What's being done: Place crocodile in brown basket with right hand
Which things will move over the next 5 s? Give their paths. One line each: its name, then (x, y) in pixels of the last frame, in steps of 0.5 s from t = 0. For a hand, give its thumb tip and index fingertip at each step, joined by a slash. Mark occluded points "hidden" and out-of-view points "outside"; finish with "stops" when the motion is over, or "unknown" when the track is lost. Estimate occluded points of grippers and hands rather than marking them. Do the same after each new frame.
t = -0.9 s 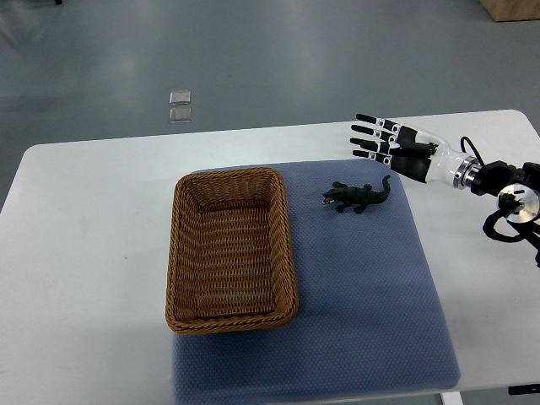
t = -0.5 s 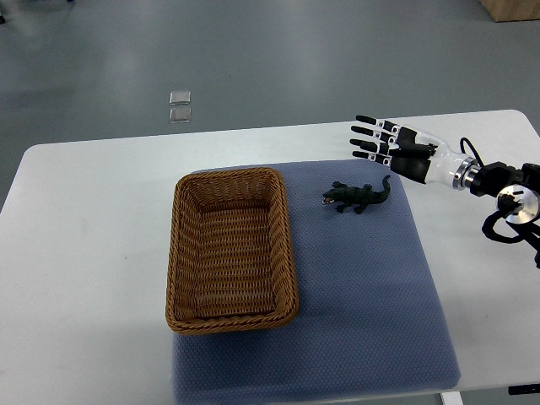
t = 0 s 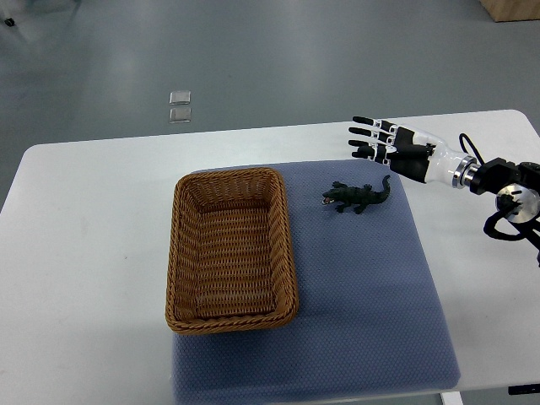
toy crocodile: (357, 196) (357, 196) (357, 196) (357, 196) (357, 196) (357, 196) (357, 196) (358, 196) (356, 194) (349, 187) (343, 180)
right robot hand: (359, 150)/(353, 119) (344, 159)/(334, 113) (351, 185)/(313, 142) (363, 205)/(306, 171) (370, 206)/(316, 175) (374, 207)/(323, 179) (375, 209)/(327, 184) (374, 207)/(333, 189) (372, 204)/(333, 189) (366, 196)/(332, 182) (360, 189)/(328, 175)

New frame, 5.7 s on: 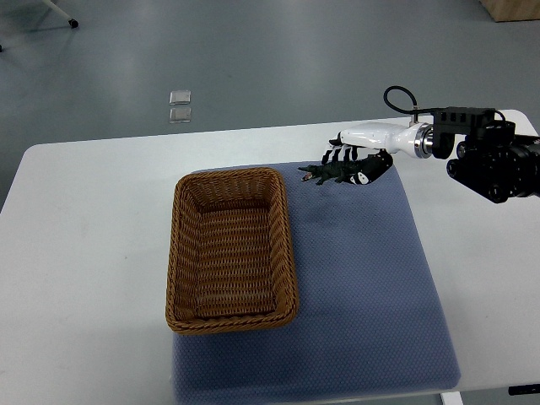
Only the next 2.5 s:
toy crocodile: (335, 170) (317, 153) (242, 174) (226, 216) (220, 224) (217, 224)
right robot hand: (351, 181)/(323, 165) (331, 164)/(305, 148) (261, 183)/(230, 171) (247, 224)/(200, 198) (270, 200)/(218, 144) (300, 153)/(278, 87)

